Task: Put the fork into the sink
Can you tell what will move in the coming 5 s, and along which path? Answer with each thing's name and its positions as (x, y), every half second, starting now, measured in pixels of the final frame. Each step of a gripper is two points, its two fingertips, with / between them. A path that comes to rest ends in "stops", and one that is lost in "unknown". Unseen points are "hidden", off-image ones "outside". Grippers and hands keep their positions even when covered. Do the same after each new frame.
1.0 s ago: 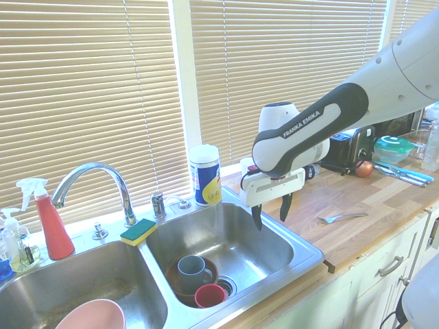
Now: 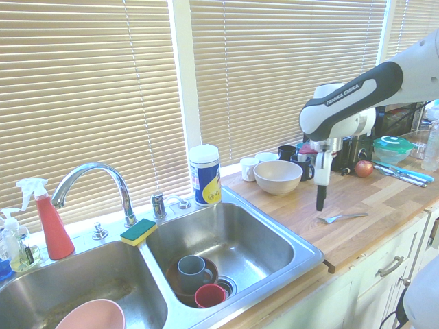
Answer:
silver fork: (342, 217) (342, 217) (342, 217) (342, 217) (342, 217) (339, 214) (329, 204) (296, 203) (237, 228) (216, 246) (214, 261)
robot gripper: (320, 211)/(320, 204) (340, 214)/(335, 202) (345, 227)/(338, 212) (341, 227)/(334, 213) (340, 223)/(338, 217) (336, 217)/(335, 213) (323, 205)/(324, 203) (289, 201)/(292, 200) (232, 224)/(235, 223) (212, 244)/(214, 242) (208, 258)/(211, 257)

